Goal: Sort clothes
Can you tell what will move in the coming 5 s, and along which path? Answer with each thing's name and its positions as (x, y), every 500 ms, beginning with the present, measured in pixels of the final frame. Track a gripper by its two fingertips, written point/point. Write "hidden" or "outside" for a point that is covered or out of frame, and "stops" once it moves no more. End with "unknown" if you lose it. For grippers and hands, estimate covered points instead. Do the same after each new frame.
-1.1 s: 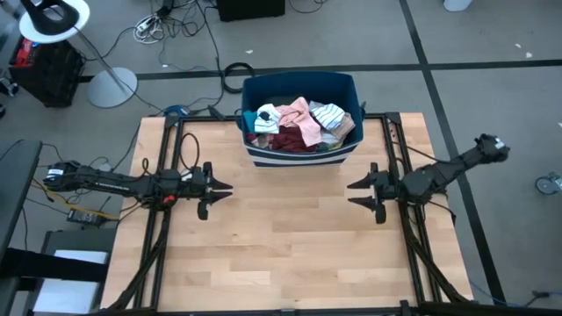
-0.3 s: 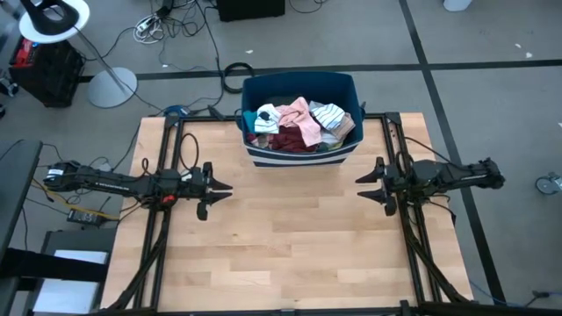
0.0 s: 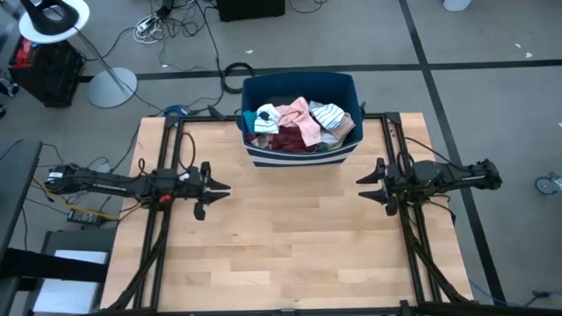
robot's left gripper: (231, 189)/(231, 194) (221, 185)/(221, 191) (221, 185)/(220, 191) (219, 182)/(218, 188) stops

